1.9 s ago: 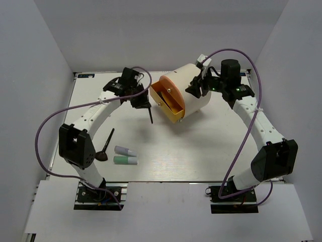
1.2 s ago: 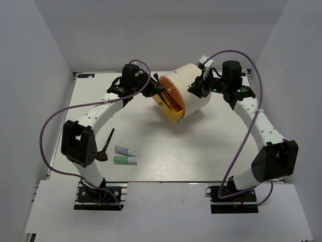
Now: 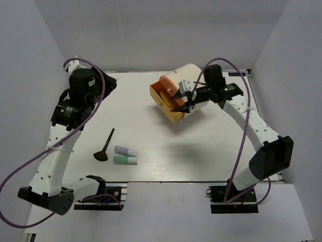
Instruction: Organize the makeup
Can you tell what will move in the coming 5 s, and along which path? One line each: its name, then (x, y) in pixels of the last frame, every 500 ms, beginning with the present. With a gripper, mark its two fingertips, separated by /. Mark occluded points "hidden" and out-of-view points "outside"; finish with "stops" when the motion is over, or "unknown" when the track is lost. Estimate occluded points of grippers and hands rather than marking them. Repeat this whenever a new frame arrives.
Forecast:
black fan makeup brush: (105, 147) (105, 147) (105, 147) (109, 146) (113, 129) (133, 105) (158, 88) (169, 91) (169, 99) stops
robot's left gripper: (106, 87)/(115, 79) (107, 134)/(114, 131) (105, 141)/(115, 138) (108, 136)/(111, 135) (104, 125)/(106, 124) (130, 90)/(131, 90) (153, 76)/(153, 75) (162, 81)/(163, 80) (162, 85)/(165, 81) (157, 80)/(160, 77) (151, 104)/(154, 102)
robot's right gripper: (169, 111)/(167, 101) (153, 113)/(153, 112) (161, 115)/(161, 111) (165, 112)/(165, 108) (166, 115)/(167, 103) (171, 88)/(178, 74) (181, 79)/(192, 67) (187, 77)/(199, 65) (188, 76)/(201, 65) (189, 77)/(202, 67) (201, 60)/(211, 56)

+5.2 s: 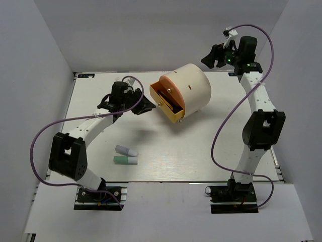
yellow drawer: (167, 102) (168, 102) (171, 100) (171, 99) stops
robot's left gripper: (152, 108)/(155, 106) (158, 108)/(162, 105) (167, 101)/(170, 98) (165, 103)/(168, 100) (164, 105)/(168, 99) (165, 105)/(170, 97) (167, 104)/(168, 101) (165, 107)/(167, 102) (165, 110)/(168, 105) (166, 110)/(169, 105) (168, 108)/(169, 106)
robot's right gripper: (201, 60)/(211, 57) (198, 72)/(202, 70) (198, 73)/(201, 72) (197, 75)/(202, 73) stops

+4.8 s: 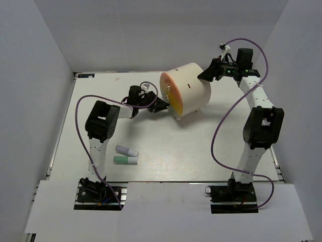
lavender cosmetic tube: (127, 151) (127, 151) (127, 151) (127, 151) (127, 151) (127, 151) (127, 151) (127, 151) (127, 151) (128, 148) (132, 132)
gray-green drawer: (172, 105) (168, 105) (165, 106) stops
robot's left gripper: (168, 107)/(169, 105) (164, 110)/(165, 108) (159, 112)/(160, 110) (154, 116)/(159, 107) (139, 107)/(145, 99) (116, 108)/(116, 108) (94, 121)/(99, 115) (93, 127)/(98, 120) (94, 129)/(99, 123) (94, 130)/(99, 124) (106, 139)/(111, 132)
robot's right gripper: (197, 77)/(202, 74) (197, 77)/(202, 75) (198, 77)/(203, 75) (198, 77)/(205, 74) (209, 76)/(219, 70) (166, 109)/(165, 104) (136, 148)/(136, 139) (121, 149)/(124, 140) (120, 151)/(123, 142) (125, 149)/(127, 144) (129, 138)/(131, 133)

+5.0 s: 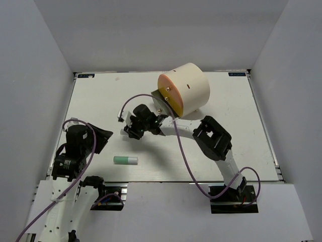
lavender cosmetic tube: (132, 134) (145, 104) hidden hidden hidden hidden hidden hidden hidden hidden hidden
robot's left gripper: (107, 139)/(111, 132) (117, 144)/(120, 134) (120, 145)/(123, 136) (120, 147)/(123, 137) (120, 147)/(123, 138) (121, 147)/(124, 138) (121, 147)/(124, 138) (121, 148)/(124, 138) (121, 148)/(124, 139) (119, 158)/(123, 148) (118, 172)/(123, 160)
robot's right gripper: (130, 136)/(131, 131) (144, 106)/(147, 101) (159, 107)/(163, 103) (164, 105)/(168, 101) (164, 106)/(169, 102) (166, 110)/(171, 106) (166, 110)/(170, 106) (165, 111)/(170, 106) (163, 110)/(167, 106) (158, 111)/(161, 107) (158, 107)/(162, 102)

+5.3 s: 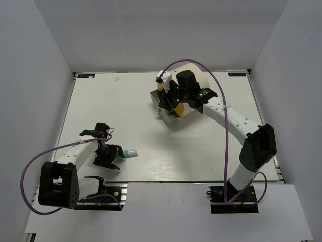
green cosmetic tube: (126, 154) (124, 140) (123, 128) (122, 121) (123, 118) (137, 106) (153, 97) (160, 100) (164, 108) (166, 110) (166, 111)
robot's left gripper: (119, 169)/(123, 158) (121, 155)/(124, 143) (121, 134)/(124, 120) (124, 127)/(127, 119) (125, 126)/(128, 122) (142, 100)/(146, 96) (159, 103)/(163, 100) (164, 106)/(168, 103) (162, 109)/(170, 104) (164, 102)/(164, 102) (155, 117)/(155, 117)
robot's right gripper: (159, 106)/(163, 100) (160, 105)/(164, 100) (162, 107)/(166, 102) (167, 105)/(171, 100) (167, 105)/(172, 99) (168, 100)/(173, 95) (171, 99)/(175, 93) (172, 97)/(177, 92) (172, 98)/(177, 92) (179, 86)/(179, 86) (189, 74)/(200, 68)

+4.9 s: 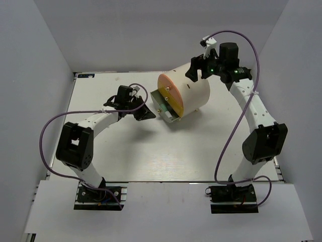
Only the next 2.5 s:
robot's left gripper: (155, 116)/(155, 116) (159, 114)/(159, 114) (165, 108)/(165, 108) (168, 108)/(168, 107) (152, 112)/(157, 107) (139, 97)/(149, 93)
robot's right gripper: (186, 74)/(198, 68) (195, 74)/(203, 71) (196, 75)/(201, 74) (196, 76)/(201, 74) (207, 74)/(216, 73) (218, 82)/(232, 78)

